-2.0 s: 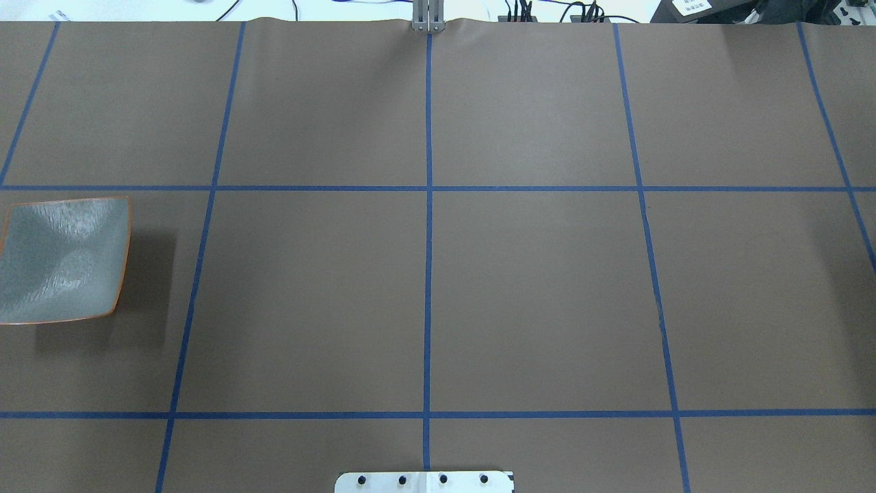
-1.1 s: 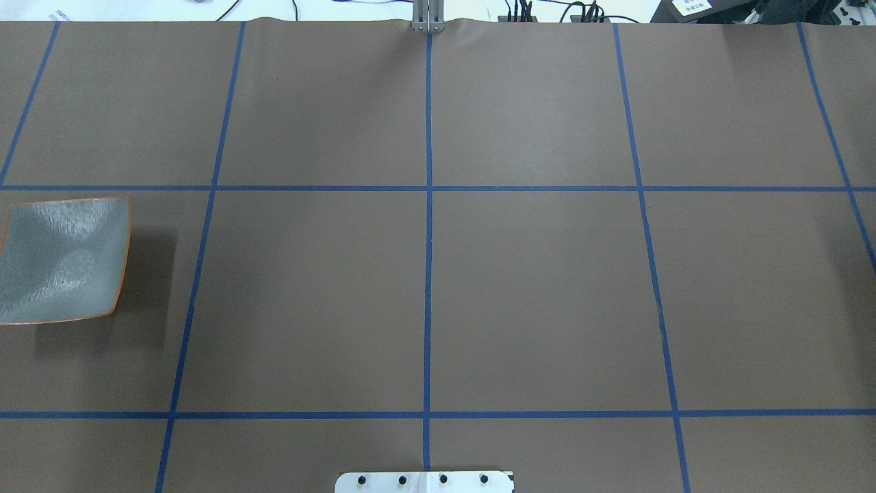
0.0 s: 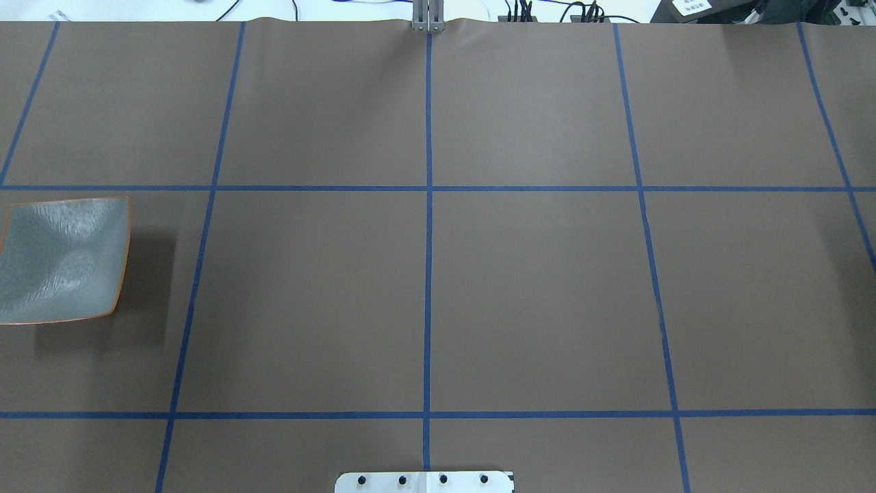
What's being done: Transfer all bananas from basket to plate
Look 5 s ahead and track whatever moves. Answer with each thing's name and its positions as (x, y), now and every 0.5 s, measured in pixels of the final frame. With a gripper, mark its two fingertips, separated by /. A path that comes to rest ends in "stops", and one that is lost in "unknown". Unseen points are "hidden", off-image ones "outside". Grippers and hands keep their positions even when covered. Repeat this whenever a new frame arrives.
yellow banana: hidden hidden hidden hidden hidden (806, 160) (672, 167) (567, 182) (503, 193) (452, 203) (431, 213)
robot's left gripper: outside outside outside outside outside outside/(9, 103) (98, 118)/(145, 98) (184, 141)/(232, 129) (239, 179)/(284, 172) (257, 185)/(299, 183) (292, 196)/(339, 188)
robot's right gripper: outside outside outside outside outside (790, 136)/(816, 137) (651, 142)/(677, 145) (553, 156)/(581, 158) (482, 162)/(511, 167) (442, 172)/(471, 178) (423, 179)/(453, 186)

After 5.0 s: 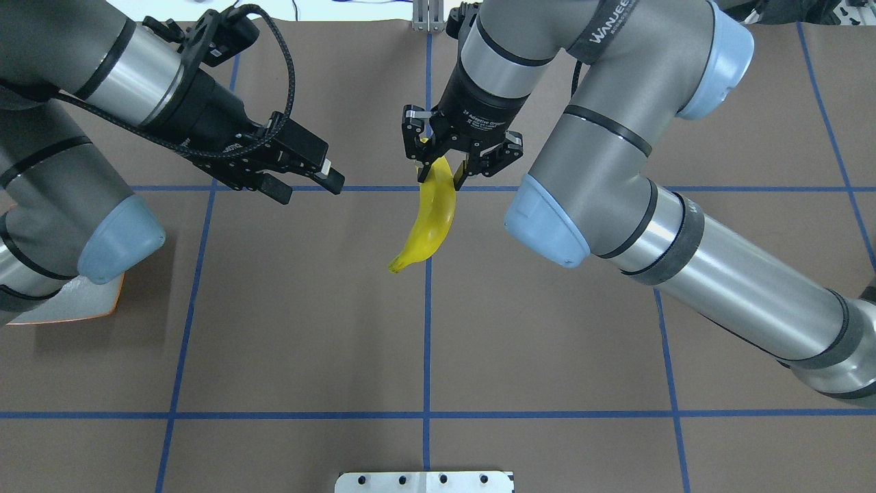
yellow banana: (430, 214) (406, 213) (389, 212) (383, 211) (381, 211) (380, 212) (379, 214) (378, 219) (373, 216) (343, 219) (254, 205)
robot's left gripper: (293, 197)/(340, 189) (321, 215)/(369, 208) (340, 230)/(389, 225) (348, 235)/(398, 232) (356, 243)/(407, 240) (360, 240)/(409, 237) (364, 239)/(409, 237) (379, 241)/(403, 239) (377, 241)/(401, 238) (346, 245)/(369, 243) (240, 223)/(261, 217)
robot's right gripper: (422, 179)/(452, 186) (396, 180)/(427, 187) (381, 176)/(413, 184) (379, 175)/(411, 183) (377, 175)/(409, 183) (375, 176)/(407, 184) (374, 177)/(406, 184) (367, 180)/(402, 188) (363, 167)/(430, 182) (441, 144)/(504, 164) (543, 134)/(601, 157)

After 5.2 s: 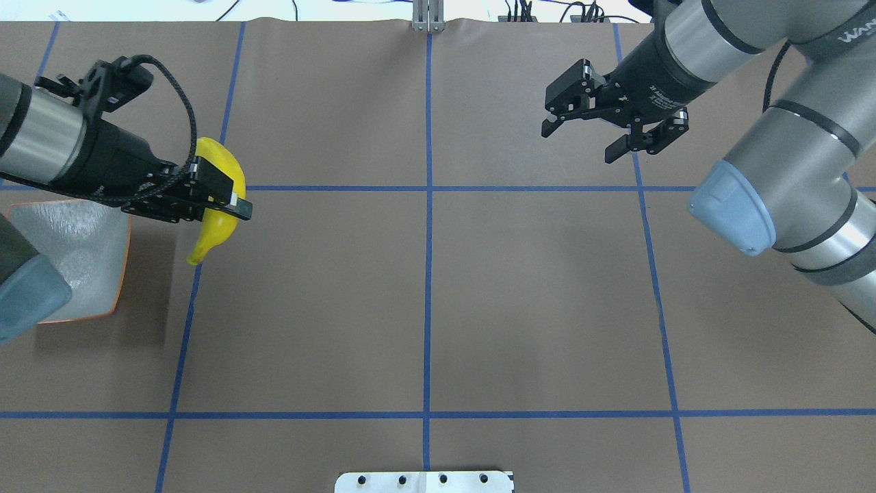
yellow banana: (220, 199) (109, 199) (19, 215) (25, 236) (35, 247) (34, 250) (32, 248) (29, 247) (61, 262) stops
robot's left gripper: (205, 213)/(226, 206) (92, 219)/(114, 213) (32, 229)/(58, 227) (35, 257)/(61, 258) (35, 270)/(59, 277) (25, 276)/(49, 284) (22, 275)/(43, 286) (18, 273)/(39, 284) (1, 263)/(43, 287) outside/(45, 282) (19, 234)/(70, 247)
robot's right gripper: (566, 134)/(623, 158) (623, 137)/(678, 161) (652, 142)/(707, 164) (655, 144)/(710, 166) (653, 144)/(708, 166) (653, 143)/(708, 166) (652, 143)/(707, 166) (652, 143)/(707, 166) (652, 143)/(707, 166) (653, 143)/(708, 166) (708, 162)/(765, 182)

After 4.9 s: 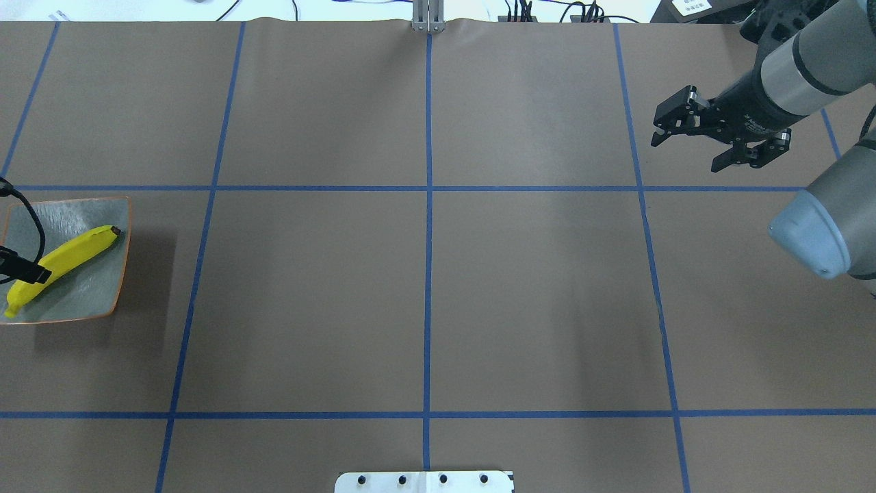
robot's left gripper: (10, 241)/(59, 257) (39, 223)/(90, 230) (43, 221)/(94, 228) (44, 221)/(95, 228) (45, 219)/(96, 226) (45, 218)/(97, 225) (43, 217)/(94, 225) (40, 217)/(92, 224) (40, 216)/(92, 224) (45, 217)/(96, 225) (71, 211)/(121, 215)
robot's right gripper: (686, 157)/(742, 179) (806, 173)/(868, 185) outside outside outside outside outside outside outside outside outside

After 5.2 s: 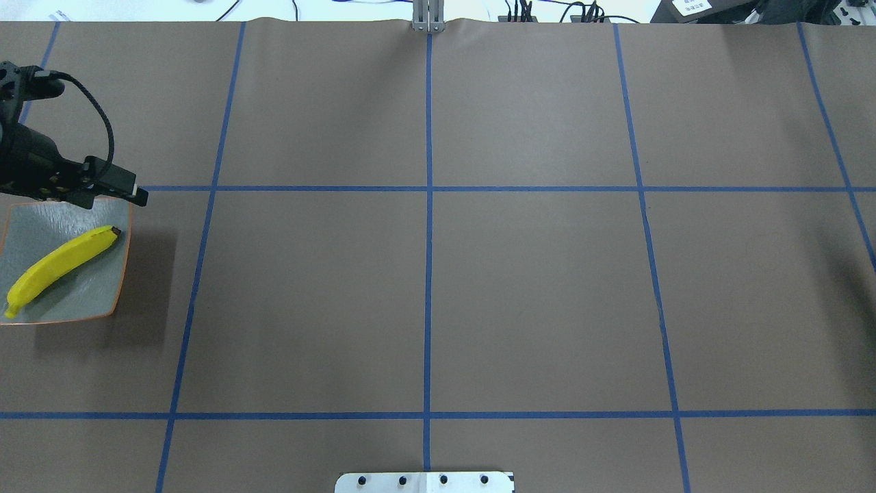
yellow banana: hidden hidden hidden (527, 149) (509, 154) (494, 147) (488, 141) (488, 142) (487, 144) (488, 148) (470, 158)
robot's left gripper: (90, 203)/(140, 202) (153, 170)/(202, 154) (231, 146)/(281, 117) (347, 140)/(401, 103) (421, 131)/(473, 89) (438, 126)/(486, 79) (449, 133)/(496, 84) (455, 132)/(500, 85) (462, 130)/(503, 85) (479, 124)/(497, 104) (476, 126)/(494, 106)
robot's right gripper: outside (817, 146)/(834, 153) (610, 159)/(630, 165) (521, 184)/(543, 192) (501, 189)/(524, 200) (486, 179)/(508, 192) (479, 173)/(501, 185) (478, 175)/(500, 187) (476, 178)/(498, 191) (474, 178)/(501, 193) (478, 168)/(532, 198)

